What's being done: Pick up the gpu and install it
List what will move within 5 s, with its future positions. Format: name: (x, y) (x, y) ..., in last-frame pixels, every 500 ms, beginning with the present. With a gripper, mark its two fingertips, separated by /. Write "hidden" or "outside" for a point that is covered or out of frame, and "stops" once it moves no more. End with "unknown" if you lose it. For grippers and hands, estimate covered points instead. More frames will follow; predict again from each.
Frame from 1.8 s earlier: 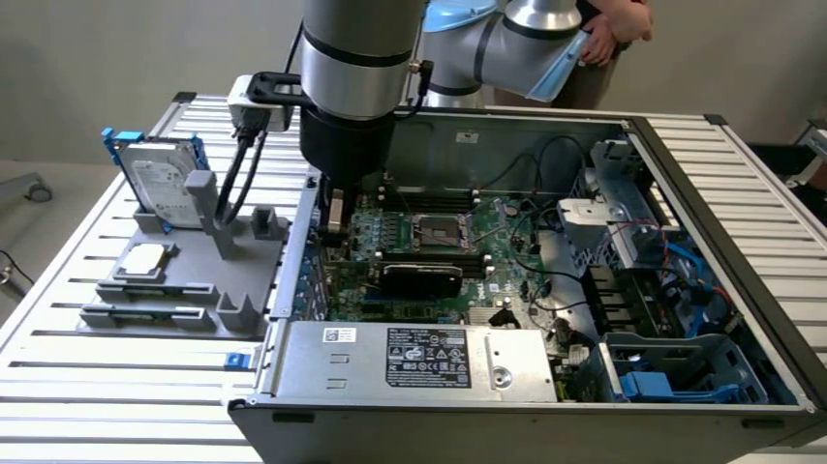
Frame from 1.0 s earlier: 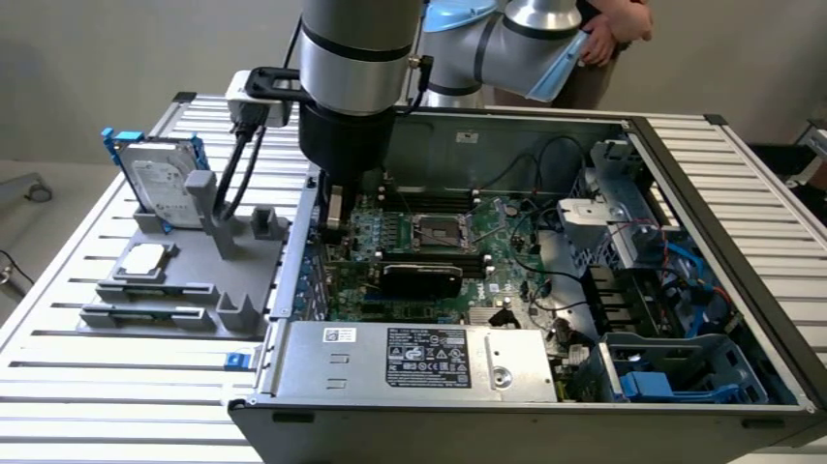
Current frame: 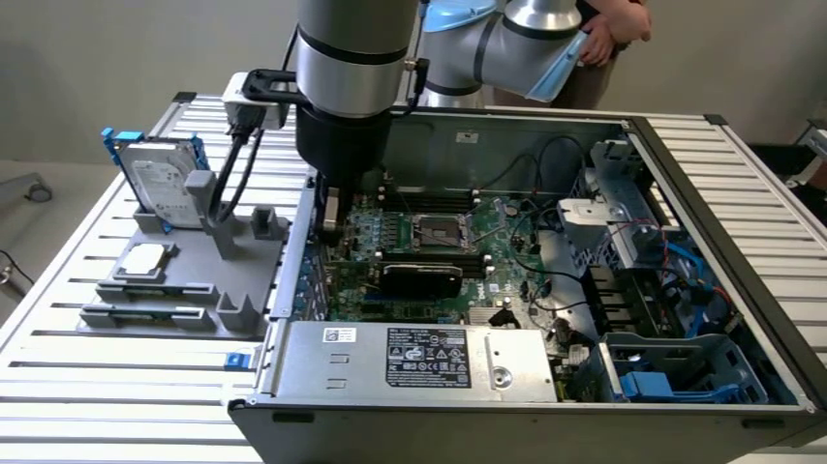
gripper: (329, 241)/(329, 241) (329, 244)/(329, 244) (329, 245)/(329, 246) (330, 245)/(330, 245) (339, 245)/(339, 245) (353, 246)/(353, 246) (371, 246)/(371, 247) (378, 247)/(378, 248) (383, 249)/(383, 250) (387, 253)/(387, 254) (391, 255)/(391, 256)

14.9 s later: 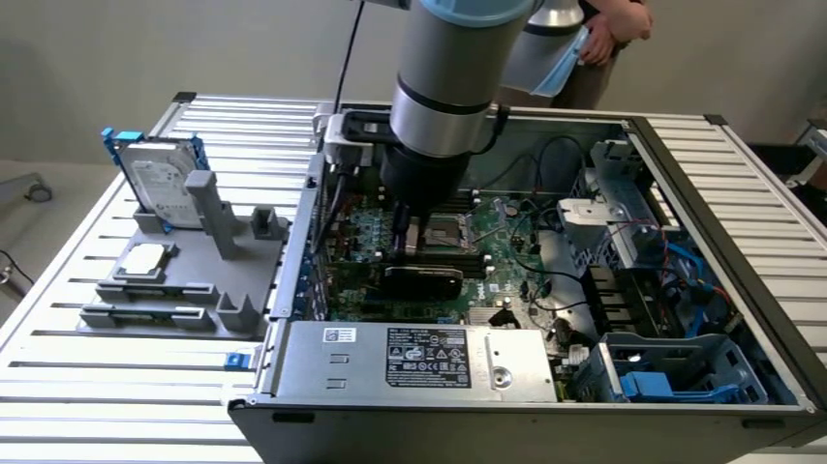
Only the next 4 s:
gripper: (397, 261)/(397, 262) (393, 261)/(393, 261) (390, 261)/(390, 261) (389, 258)/(389, 258) (389, 249)/(389, 249) (390, 235)/(390, 236) (390, 225)/(390, 225) stops

